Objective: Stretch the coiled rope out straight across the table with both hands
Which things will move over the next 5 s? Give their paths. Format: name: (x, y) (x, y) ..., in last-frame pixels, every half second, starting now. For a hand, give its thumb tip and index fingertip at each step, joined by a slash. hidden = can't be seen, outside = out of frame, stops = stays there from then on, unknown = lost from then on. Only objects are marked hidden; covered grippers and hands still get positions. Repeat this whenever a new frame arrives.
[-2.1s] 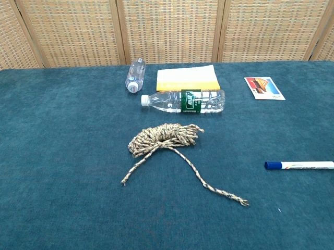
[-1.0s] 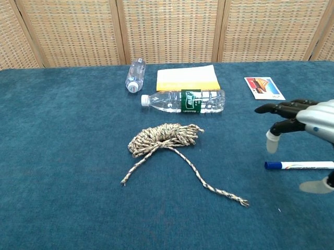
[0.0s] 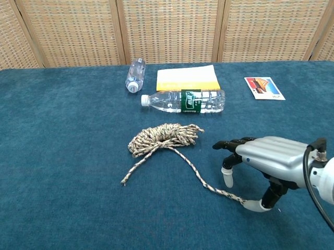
coiled speckled beige rope: (169, 146) (169, 146) (169, 146) (169, 146) (169, 145) (169, 145) (169, 145) (169, 145) (169, 145) (168, 143) (165, 137)
left robot hand: outside outside outside outside outside (87, 154)/(97, 142) (113, 170)/(122, 159) (130, 174)/(137, 170) (136, 170)/(139, 175) (129, 167)/(132, 176) (118, 157)/(120, 166)
right robot hand: (245, 204)/(230, 186) (239, 205)/(225, 188) (235, 201)/(226, 190) (232, 194)/(228, 188) (231, 190)/(228, 186) (231, 190)/(228, 186) (232, 189)/(230, 185) (234, 188)/(232, 184) (235, 188)/(233, 183) (235, 188)/(233, 184) (238, 187)/(236, 182)

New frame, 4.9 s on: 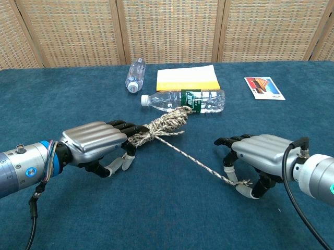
coiled speckled beige rope: (165, 135) (166, 142) stops
left robot hand: (122, 160)/(124, 169) (102, 146)/(105, 155) (91, 146)/(98, 136) (103, 149)/(108, 143) (105, 155)/(111, 150) (110, 158)/(115, 153) (111, 159)/(115, 156) (112, 159)/(115, 157) (113, 160)/(116, 157) stops
right robot hand: (237, 187)/(235, 183) (242, 185)/(239, 180) (241, 185)/(239, 181) (242, 185)/(239, 180) (243, 184)/(241, 180) (242, 184)/(239, 179) (240, 180)/(237, 176) (240, 180)/(237, 176) (241, 181)/(238, 177) stops

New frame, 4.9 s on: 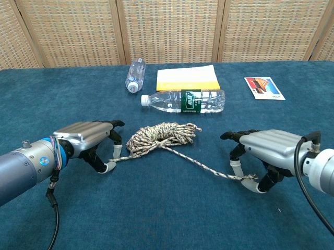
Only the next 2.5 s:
coiled speckled beige rope: (166, 143) (166, 142) (164, 134) (164, 135) (163, 148) (165, 153)
left robot hand: (115, 164)/(116, 158) (112, 159)/(111, 156) (75, 124)/(74, 120) (30, 107)/(29, 103) (28, 110)/(28, 106) (4, 42)/(0, 23)
right robot hand: (243, 181)/(241, 177) (243, 180)/(241, 176) (270, 148)/(267, 144) (314, 131)/(312, 127) (318, 133)/(315, 129) (304, 59)/(321, 29)

